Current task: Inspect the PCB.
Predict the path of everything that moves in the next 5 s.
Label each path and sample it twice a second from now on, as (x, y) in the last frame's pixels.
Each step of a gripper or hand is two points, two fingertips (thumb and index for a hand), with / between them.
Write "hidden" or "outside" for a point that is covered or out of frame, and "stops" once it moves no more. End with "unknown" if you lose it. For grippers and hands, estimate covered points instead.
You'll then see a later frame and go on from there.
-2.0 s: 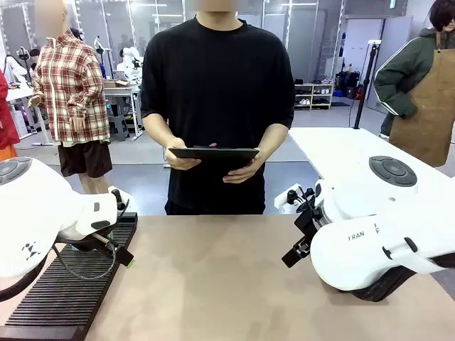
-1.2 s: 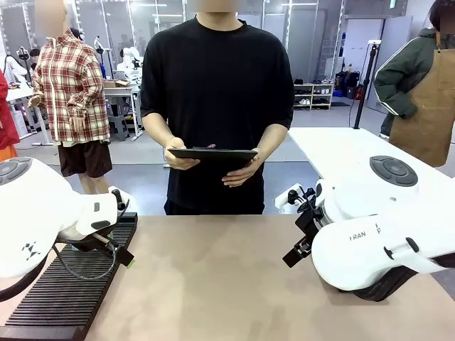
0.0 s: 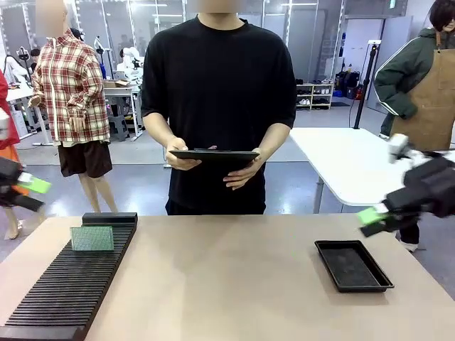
black clipboard with paper: (214, 155) (215, 154) (217, 155) (217, 153) (218, 151) (220, 152) (223, 154) (226, 157) (228, 158) stops
dark pink pen: (212, 148) (213, 147) (215, 148) (215, 146) (215, 144) (217, 145) (219, 147) (222, 149) (223, 152) stops
hand on the left: (187, 149)/(201, 161) (188, 148)/(203, 161) (190, 149)/(204, 161) (190, 147)/(204, 160) (190, 145)/(204, 158) (192, 146)/(206, 159) (194, 148)/(208, 161) (196, 150)/(210, 162) (198, 152)/(211, 164) stops
hand on the right: (254, 150)/(228, 174) (255, 149)/(229, 174) (256, 149)/(230, 174) (256, 148)/(230, 173) (258, 147)/(231, 171) (259, 148)/(233, 172) (261, 150)/(235, 173) (263, 152)/(238, 175) (264, 154)/(240, 176) stops
robot's left gripper: (57, 195)/(51, 208) outside outside outside outside (18, 200)/(22, 177) (19, 203)/(29, 180) (24, 211)/(39, 188) (47, 219)/(65, 200) (59, 225)/(76, 210) (67, 241)/(83, 228)
robot's right gripper: (354, 233)/(351, 222) (438, 252)/(453, 225) outside stops

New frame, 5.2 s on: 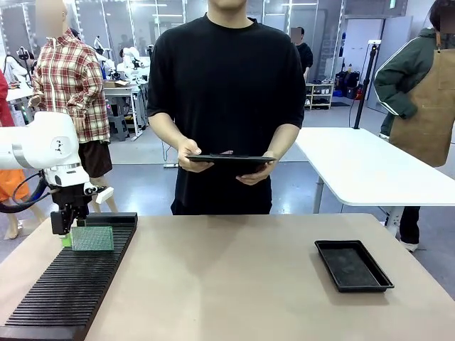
green circuit board: (92, 239) (92, 239) (92, 239) (91, 229) (94, 213) (98, 200) (99, 200) (123, 197) (146, 195) stops
hand on the left: (200, 152)/(214, 163) (200, 151)/(213, 163) (201, 151)/(214, 162) (202, 151)/(214, 162) (198, 150)/(213, 162) (193, 149)/(211, 161) (189, 149)/(208, 161) (194, 146)/(209, 159) (198, 143)/(211, 158) (189, 149)/(201, 162) (174, 155)/(188, 166)
hand on the right: (264, 154)/(242, 176) (264, 153)/(241, 175) (264, 153)/(241, 174) (264, 154)/(242, 174) (263, 152)/(242, 172) (261, 148)/(238, 168) (255, 148)/(227, 163) (253, 149)/(231, 161) (250, 151)/(235, 159) (249, 153)/(239, 161) (253, 153)/(245, 164)
robot's left gripper: (69, 246)/(82, 234) (74, 246)/(81, 240) (79, 243)/(81, 242) (80, 240)/(80, 240) (81, 209)/(81, 209) (94, 214)/(94, 214) (93, 211)/(93, 211) (123, 211)/(123, 211) (145, 206)/(145, 207) stops

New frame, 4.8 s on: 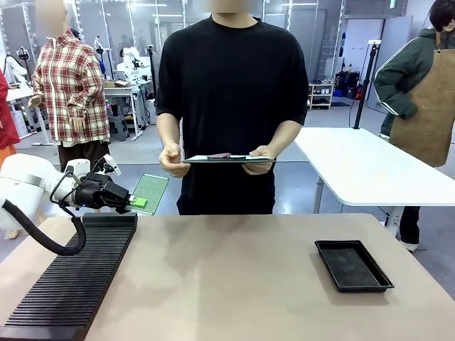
green circuit board: (148, 195) (148, 195) (148, 195) (148, 195) (148, 195) (148, 194) (150, 190) (167, 176) (183, 162) (204, 145) (233, 125)
black clipboard with paper: (229, 159) (233, 161) (244, 160) (243, 162) (250, 160) (246, 163) (236, 166) (245, 167) (253, 169) (255, 169) (249, 166)
dark pink pen: (220, 156) (225, 158) (235, 157) (235, 159) (242, 156) (239, 161) (229, 164) (238, 166) (247, 168) (249, 168) (241, 165)
hand on the left: (176, 154)/(190, 166) (171, 157)/(186, 167) (154, 166)/(176, 173) (149, 173)/(170, 178) (154, 181)/(168, 178) (154, 181)/(168, 177) (157, 177)/(170, 175) (173, 165)/(179, 167) (189, 153)/(188, 159) (205, 139)/(202, 147) (223, 121)/(225, 128)
hand on the right: (250, 153)/(243, 163) (256, 153)/(249, 166) (264, 153)/(256, 166) (261, 153)/(254, 167) (263, 151)/(254, 165) (259, 153)/(251, 169) (254, 157)/(247, 172) (262, 158)/(255, 173) (270, 159)/(262, 174) (273, 160)/(264, 174) (268, 159)/(260, 174)
robot's left gripper: (147, 204)/(147, 205) (147, 205)/(147, 206) (147, 205)/(147, 206) (147, 205)/(147, 206) (147, 205)/(147, 206) (147, 205)/(147, 206) (143, 200)/(148, 210) (141, 199)/(147, 211) (137, 195)/(145, 211) stops

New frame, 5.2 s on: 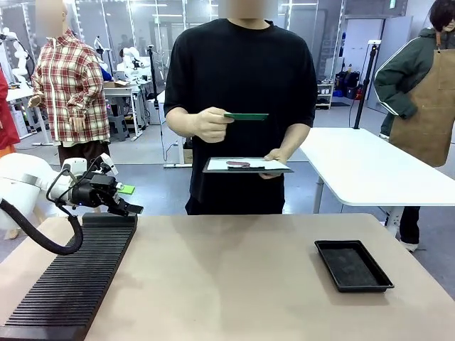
green circuit board: (245, 117) (246, 121) (248, 126) (250, 129) (253, 127) (267, 130) (285, 142) (285, 156) (288, 169) (286, 164) (286, 160)
black clipboard with paper: (246, 166) (247, 166) (248, 167) (249, 167) (255, 167) (264, 166) (268, 166) (260, 171) (257, 175) (262, 173) (266, 172)
dark pink pen: (238, 163) (239, 164) (240, 164) (241, 165) (247, 165) (256, 164) (261, 164) (252, 169) (249, 172) (254, 171) (258, 170)
hand on the left: (230, 114)/(234, 120) (232, 118)/(236, 125) (234, 122)/(238, 129) (235, 126)/(240, 134) (235, 129)/(243, 138) (249, 129)/(258, 141) (271, 136)/(278, 145) (274, 152)/(277, 159) (274, 161)/(274, 172) (274, 157)/(275, 167) (274, 154)/(276, 164)
hand on the right: (266, 158)/(259, 173) (265, 159)/(258, 174) (265, 159)/(258, 174) (265, 160)/(258, 175) (270, 160)/(263, 174) (278, 159)/(270, 172) (281, 158)/(273, 171) (274, 158)/(267, 174) (271, 158)/(264, 175) (277, 159)/(269, 178) (281, 159)/(273, 179)
robot's left gripper: (135, 193)/(143, 210) (104, 172)/(115, 193) outside/(14, 206) outside/(0, 239) outside/(5, 236) stops
robot's right gripper: outside outside outside outside outside outside outside outside (450, 248)/outside (411, 212)/(418, 161) (350, 200)/(350, 153)

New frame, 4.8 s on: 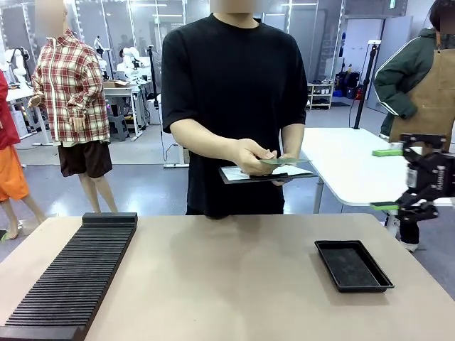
green circuit board: (286, 161) (287, 159) (280, 158) stops
black clipboard with paper: (265, 173) (267, 172) (263, 171) (261, 170) (261, 169) (262, 170) (263, 171) (263, 171) (263, 172) (258, 177) (254, 180)
dark pink pen: (257, 170) (259, 170) (255, 169) (254, 168) (254, 167) (255, 168) (255, 169) (256, 169) (256, 172) (250, 178) (245, 181)
hand on the left: (274, 155)/(276, 165) (275, 153)/(277, 163) (272, 153)/(274, 163) (271, 151)/(273, 161) (270, 151)/(273, 160) (270, 152)/(274, 161) (270, 153)/(274, 162) (271, 153)/(274, 162) (271, 153)/(274, 163) (264, 139)/(267, 179) (248, 145)/(250, 179)
hand on the right: (281, 159)/(272, 180) (282, 158)/(274, 179) (279, 158)/(271, 178) (278, 157)/(269, 177) (279, 157)/(270, 176) (280, 158)/(271, 177) (281, 159)/(272, 178) (282, 159)/(272, 179) (282, 161)/(272, 181) (272, 166)/(265, 181) (268, 169)/(263, 182)
robot's right gripper: (372, 204)/(374, 155) (325, 192)/(325, 146) (299, 180)/(297, 137) (275, 166)/(275, 153) (271, 154)/(271, 153) stops

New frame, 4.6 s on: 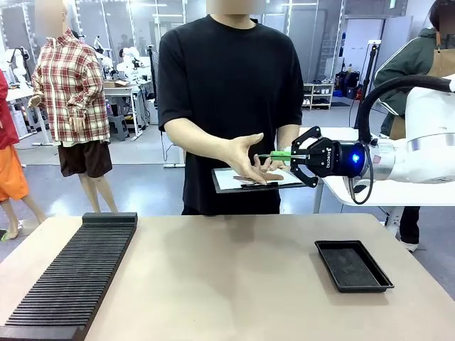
green circuit board: (279, 156) (279, 156) (279, 156) (305, 172) (336, 192) (357, 220) (349, 237) (346, 249) (346, 256) (347, 262) (349, 264)
black clipboard with paper: (257, 178) (253, 181) (250, 183) (242, 176) (234, 168) (225, 158) (222, 163) (224, 165) (231, 167) (238, 169) (248, 168)
dark pink pen: (249, 179) (245, 182) (240, 185) (234, 176) (226, 164) (215, 141) (224, 140) (227, 142) (232, 142) (238, 143) (238, 141)
hand on the left: (262, 135)/(265, 183) (244, 147)/(247, 178) (226, 160)/(228, 174) (225, 161)/(222, 169) (228, 160)/(219, 164) (210, 136)/(218, 141) (225, 134)/(224, 144) (228, 137)/(226, 146) (234, 139)/(231, 147) (239, 141)/(236, 148) (240, 137)/(237, 144)
hand on the right: (270, 168)/(263, 181) (268, 169)/(262, 182) (265, 170)/(262, 184) (262, 166)/(259, 178) (259, 160)/(255, 169) (257, 154)/(246, 162) (251, 157)/(246, 167) (250, 157)/(246, 171) (253, 158)/(248, 173) (256, 159)/(250, 175) (267, 159)/(260, 175)
robot's right gripper: (271, 156)/(271, 155) (271, 156)/(271, 155) (271, 156)/(271, 155) (279, 163)/(279, 162) (332, 197)/(331, 196) (352, 230)/(352, 229) (344, 250)/(343, 250) (341, 259)/(340, 258) (343, 265)/(337, 263) (357, 265)/(330, 256) (371, 257)/(341, 251)

